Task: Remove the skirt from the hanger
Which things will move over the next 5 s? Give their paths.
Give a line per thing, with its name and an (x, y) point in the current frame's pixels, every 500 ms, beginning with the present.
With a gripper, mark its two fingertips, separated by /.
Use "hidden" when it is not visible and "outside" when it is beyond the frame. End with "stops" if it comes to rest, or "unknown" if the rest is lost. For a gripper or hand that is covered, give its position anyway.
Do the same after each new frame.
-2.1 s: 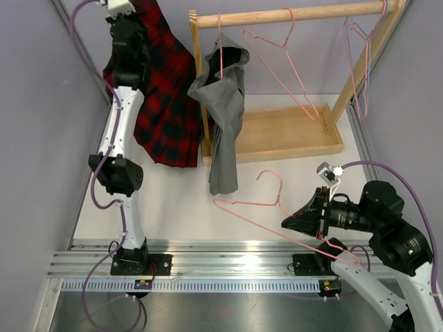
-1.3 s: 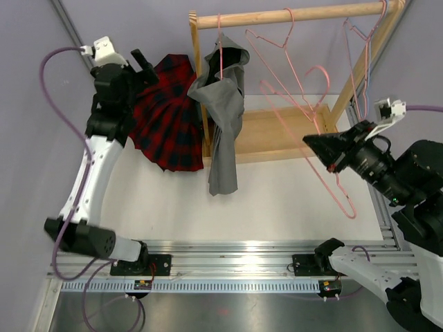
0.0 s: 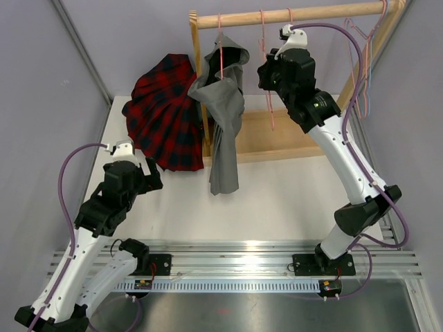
grey skirt: (222, 107) (222, 107) (222, 107) (222, 107) (224, 104) (229, 97) (236, 94) (240, 104) (249, 104) (248, 117) (242, 146)
pink wire hanger: (267, 71) (265, 70) (256, 69) (254, 70) (259, 70) (262, 70) (267, 71) stops
pink wire hanger: (221, 71) (221, 71) (221, 71) (222, 71) (224, 69) (230, 64) (241, 62) (249, 69) (261, 71) (260, 79) (267, 98)
robot's left gripper: (132, 178)/(158, 173) (133, 178)/(160, 173) (133, 178)/(160, 173) (134, 178)/(161, 174) (136, 178)/(162, 174) (141, 176)/(168, 175) (211, 146)/(237, 159) (240, 152)/(267, 168) (244, 152)/(261, 161) (257, 170)/(257, 170) (247, 221)/(247, 221)
robot's right gripper: (262, 70)/(262, 70) (266, 64)/(294, 66) (227, 51)/(249, 49) (214, 64)/(232, 63) (219, 60)/(219, 60) (224, 58)/(224, 58) (237, 50)/(237, 50) (245, 59)/(245, 59) (255, 61)/(255, 61) (255, 63)/(255, 63) (256, 65)/(256, 65)

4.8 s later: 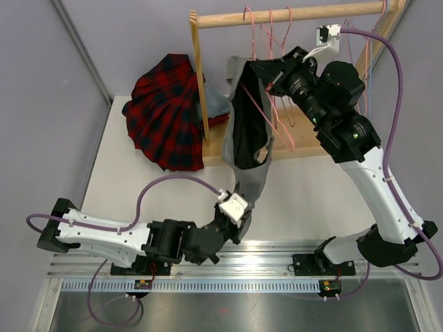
red plaid skirt: (165, 116) (165, 116) (165, 116) (165, 116) (167, 122) stops
grey skirt: (248, 142) (234, 153) (167, 142) (155, 80) (171, 82) (172, 88) stops
pink wire hanger: (272, 71) (267, 71) (268, 71) (261, 68) (262, 68) (261, 67) (262, 68) (262, 67) (261, 68) (274, 73) (258, 68)
pink wire hanger: (262, 88) (275, 115) (294, 160) (294, 178) (304, 181) (339, 137) (314, 95) (305, 69) (271, 59) (277, 73) (260, 68)
robot's left gripper: (250, 211)/(251, 211) (236, 205)/(236, 205) (132, 89)/(132, 89) outside (155, 60)/(178, 55) (113, 112)/(141, 103) (122, 172)/(149, 166) (125, 177)/(151, 171) stops
robot's right gripper: (255, 63)/(255, 63) (268, 85)/(268, 85) (291, 137)/(291, 137) (286, 156)/(286, 156) (292, 163)/(292, 163) (339, 109)/(339, 109) (321, 72)/(321, 72) (305, 46)/(305, 46) (272, 48)/(272, 48) (268, 61)/(289, 68) (308, 106)/(334, 112)

